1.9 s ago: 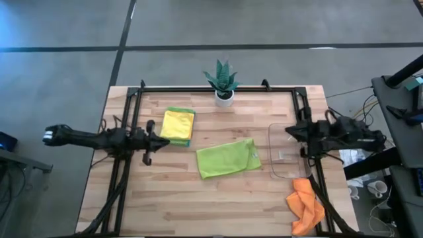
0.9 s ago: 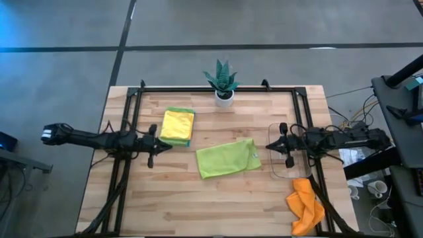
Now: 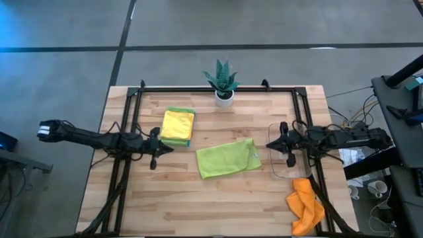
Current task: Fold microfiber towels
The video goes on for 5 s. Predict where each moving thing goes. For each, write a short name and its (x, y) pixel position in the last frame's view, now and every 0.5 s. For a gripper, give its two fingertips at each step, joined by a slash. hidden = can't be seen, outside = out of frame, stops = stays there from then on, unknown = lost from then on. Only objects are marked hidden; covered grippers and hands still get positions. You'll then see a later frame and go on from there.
robot's right gripper: (266, 146)/(266, 146) (270, 141)/(270, 141) (277, 135)/(277, 135) (281, 131)/(281, 131) (281, 132)/(281, 132) (281, 131)/(281, 131) (281, 131)/(281, 131) (281, 132)/(281, 132) (277, 129)/(277, 129) (277, 127)/(277, 127) (253, 141)/(253, 141)

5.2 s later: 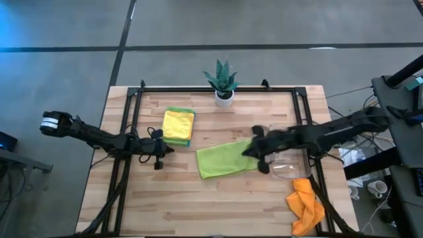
robot's left gripper: (174, 151)/(174, 151) (174, 150)/(174, 150) (175, 150)/(175, 150) (182, 148)/(182, 148) (204, 155)/(204, 155) (211, 162)/(211, 162) (210, 162)/(210, 162) stops
robot's right gripper: (242, 154)/(242, 154) (248, 161)/(248, 161) (248, 159)/(248, 159) (249, 153)/(249, 153) (247, 159)/(247, 159) (245, 150)/(245, 150) (246, 163)/(246, 160) (244, 160)/(244, 158) (246, 161)/(246, 160) (246, 162)/(246, 159) (253, 158)/(253, 158)

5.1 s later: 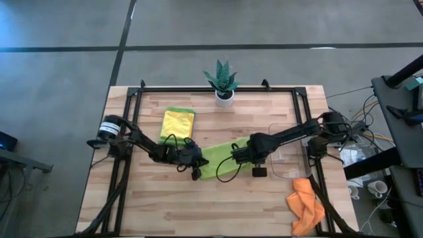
light green microfiber towel: (228, 157) (225, 160) (222, 163) (215, 168) (216, 166) (220, 162) (223, 154) (221, 152) (219, 148) stops
robot's left gripper: (207, 163)/(207, 163) (206, 164)/(206, 164) (202, 170)/(202, 170) (193, 173)/(193, 173) (194, 171)/(194, 171) (196, 170)/(196, 170) (211, 147)/(211, 147) (215, 138)/(215, 138) (211, 132)/(211, 132) (194, 152)/(194, 152) (205, 161)/(205, 161)
robot's right gripper: (257, 158)/(257, 158) (260, 167)/(260, 166) (250, 155)/(254, 152) (235, 161)/(241, 156) (235, 165)/(239, 161) (244, 143)/(244, 143) (237, 133)/(237, 133) (237, 133)/(237, 133) (236, 131)/(236, 131) (235, 134)/(235, 134) (223, 144)/(223, 143)

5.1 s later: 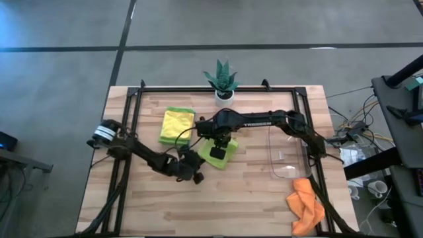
light green microfiber towel: (218, 149) (218, 151) (218, 152) (218, 152) (217, 153) (216, 155) (214, 158) (213, 158) (213, 158) (213, 152) (211, 141)
robot's left gripper: (205, 161)/(205, 161) (204, 162)/(204, 162) (198, 169)/(198, 169) (198, 168)/(198, 168) (212, 154)/(212, 154) (211, 157)/(213, 161) (208, 162)/(210, 167) (210, 140)/(212, 147) (210, 140)/(210, 146) (210, 148)/(210, 152) (205, 132)/(205, 132)
robot's right gripper: (222, 143)/(222, 143) (221, 151)/(221, 150) (216, 158)/(216, 156) (216, 162)/(215, 152) (221, 159)/(220, 149) (221, 160)/(221, 152) (225, 159)/(225, 151) (229, 158)/(229, 149) (236, 159)/(235, 149) (236, 155)/(236, 145) (236, 151)/(237, 141)

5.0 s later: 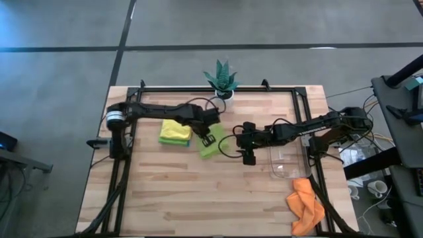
light green microfiber towel: (211, 141) (193, 132) (178, 125) stops
robot's left gripper: (205, 132)/(205, 132) (182, 115)/(182, 115) (166, 125)/(166, 125) (164, 127)/(166, 128) (157, 120)/(165, 122) (158, 126)/(166, 128) (164, 125)/(171, 129) (161, 135)/(166, 140) (164, 137)/(169, 143) (161, 134)/(166, 138) (165, 130)/(165, 130)
robot's right gripper: (236, 151)/(237, 141) (236, 151)/(237, 142) (236, 151)/(237, 142) (217, 150)/(218, 141) (188, 135)/(190, 126) (187, 137)/(189, 129) (184, 132)/(186, 124) (196, 133)/(198, 123) (204, 145)/(205, 136) (208, 149)/(209, 141) (206, 149)/(208, 140)

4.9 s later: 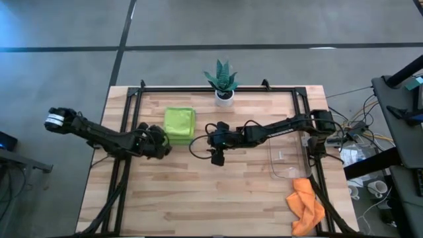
robot's left gripper: (165, 132)/(165, 132) (165, 134)/(165, 134) (161, 137)/(161, 137) (163, 140)/(163, 141) (159, 144)/(162, 149) (164, 117)/(169, 121) (157, 122)/(163, 125) (160, 116)/(166, 119) (159, 118)/(165, 121) (165, 113)/(171, 117) (165, 120)/(170, 123)
robot's right gripper: (207, 150)/(209, 141) (188, 134)/(191, 126) (188, 137)/(190, 129) (186, 124)/(189, 116) (186, 125)/(188, 117) (185, 127)/(186, 119) (193, 125)/(194, 117) (180, 125)/(182, 117) (186, 124)/(188, 116) (179, 134)/(179, 126) (180, 140)/(181, 132)

